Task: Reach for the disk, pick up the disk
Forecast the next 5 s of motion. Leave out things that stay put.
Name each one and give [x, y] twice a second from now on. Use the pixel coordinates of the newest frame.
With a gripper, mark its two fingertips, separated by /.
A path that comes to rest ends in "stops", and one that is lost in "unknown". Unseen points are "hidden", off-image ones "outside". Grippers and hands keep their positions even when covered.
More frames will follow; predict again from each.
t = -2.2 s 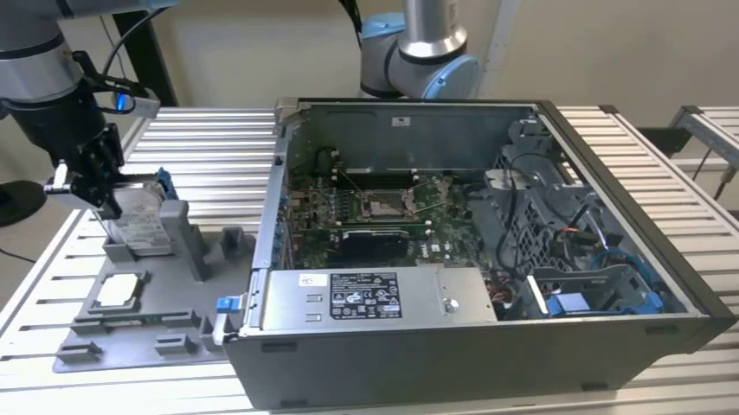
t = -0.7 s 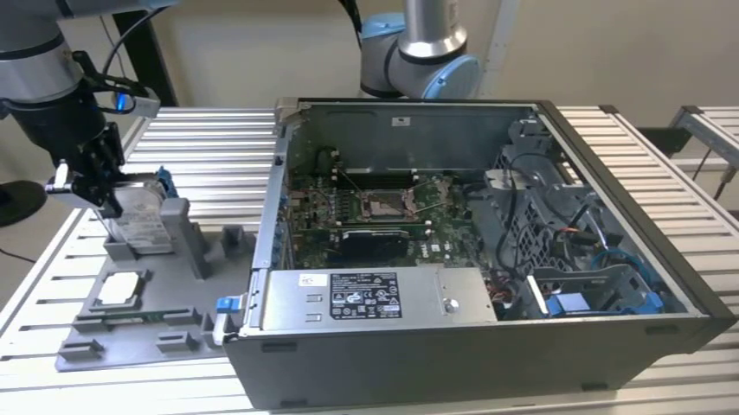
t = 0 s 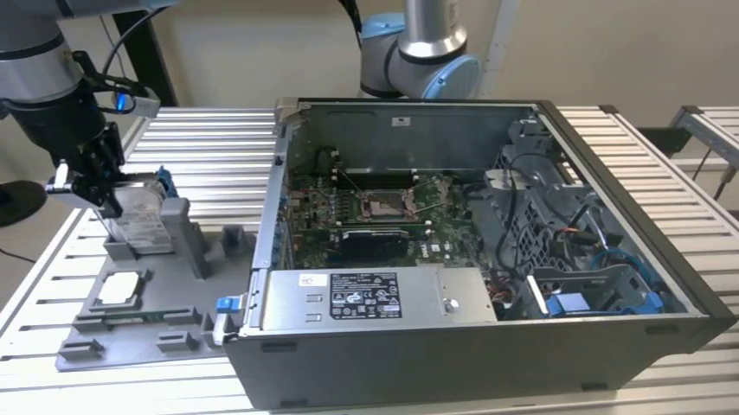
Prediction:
hard disk in blue caddy: [142, 213] [142, 213] [142, 213] [142, 213] [142, 213] [141, 212] [139, 209] [138, 206] [136, 202] stops
robot gripper: [112, 216]/[117, 204] [112, 216]/[117, 204] [112, 216]/[117, 204] [112, 216]/[117, 204] [112, 215]/[116, 204] [111, 214]/[115, 202] [109, 212]/[114, 200] [107, 209]/[112, 198] [105, 206]/[110, 194] stops

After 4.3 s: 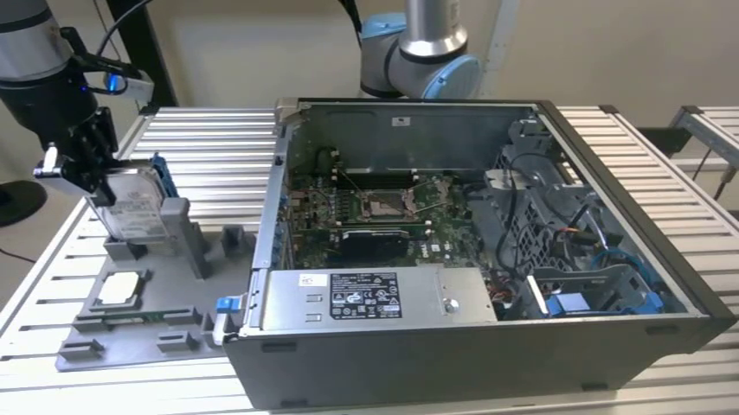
hard disk in blue caddy: [135, 201] [134, 199] [133, 197] [132, 195] [130, 192] [129, 189] [127, 185] [125, 181] [123, 176] [121, 169] [119, 164]
robot gripper: [104, 204]/[109, 193] [103, 202]/[107, 190] [102, 200]/[106, 188] [101, 198]/[105, 186] [99, 194]/[103, 183] [97, 191]/[101, 179] [94, 186]/[99, 175] [91, 181]/[97, 170] [88, 175]/[94, 165] [84, 169]/[90, 159] [81, 164]/[87, 153]

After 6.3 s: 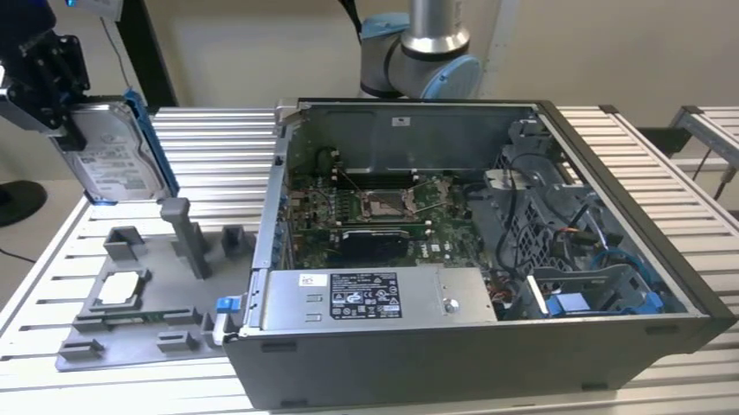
hard disk in blue caddy: [114, 150] [110, 142] [107, 136] [103, 129] [97, 119] [91, 108] [85, 97] [80, 85] [76, 78] stops
robot gripper: [73, 149]/[78, 138] [68, 141]/[74, 131] [63, 135]/[70, 124] [59, 128]/[66, 118] [52, 117]/[59, 108] [46, 105]/[53, 96] [39, 93]/[46, 84] [31, 81]/[39, 73] [27, 73]/[35, 65] stops

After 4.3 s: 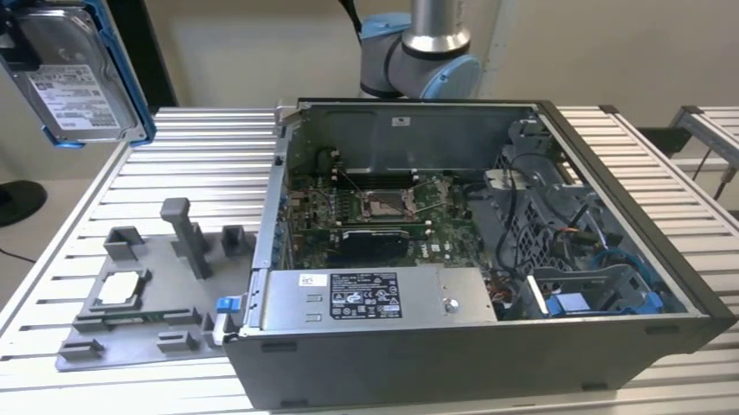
hard disk in blue caddy: [74, 74] [76, 74] [77, 74] [79, 74] [81, 74] [89, 74] [102, 74] [122, 74] [139, 74] [160, 74] [182, 74]
robot gripper: [24, 69]/[32, 61] [26, 69]/[35, 61] [29, 69]/[37, 61] [30, 69]/[38, 61] [32, 69]/[40, 61] [42, 69]/[49, 61] [55, 69]/[62, 61] [77, 69]/[83, 61] [96, 69]/[101, 61] [119, 69]/[124, 61] [143, 69]/[148, 61]

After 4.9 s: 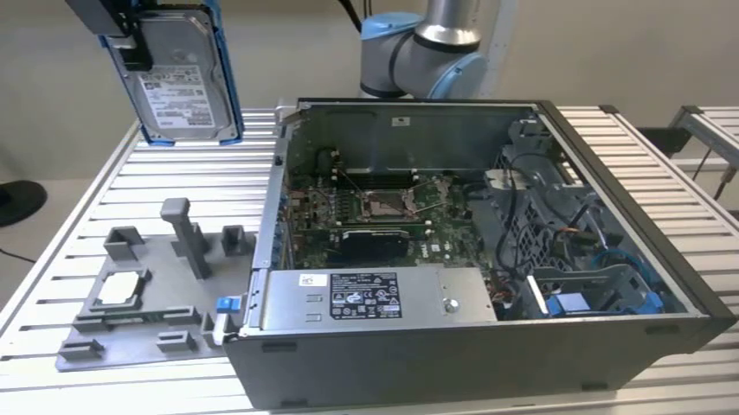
hard disk in blue caddy: [178, 74] [198, 74] [218, 74] [238, 74] [259, 74] [280, 74] [302, 74] [323, 74] [344, 74] [363, 73] [385, 73]
robot gripper: [139, 69]/[143, 61] [161, 69]/[166, 61] [184, 69]/[188, 61] [207, 69]/[210, 61] [229, 69]/[232, 61] [252, 69]/[254, 61] [275, 69]/[277, 61] [297, 68]/[299, 60] [319, 68]/[320, 60] [338, 68]/[339, 60] [361, 68]/[362, 60]

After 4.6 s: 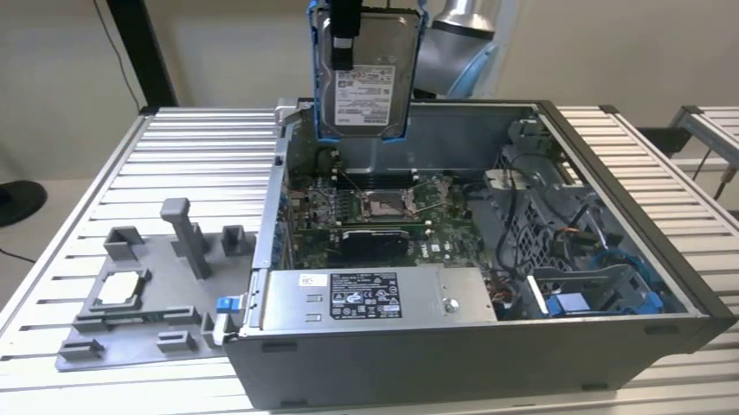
hard disk in blue caddy: [367, 73] [390, 73] [409, 73] [424, 73] [439, 73] [454, 73] [469, 73] [483, 73] [497, 73] [510, 73] [522, 73]
robot gripper: [342, 68]/[343, 60] [366, 68]/[367, 60] [387, 68]/[387, 60] [403, 68]/[402, 60] [418, 68]/[417, 60] [433, 68]/[432, 60] [449, 68]/[448, 60] [464, 68]/[462, 60] [479, 68]/[477, 60] [493, 68]/[491, 60] [506, 68]/[503, 60]

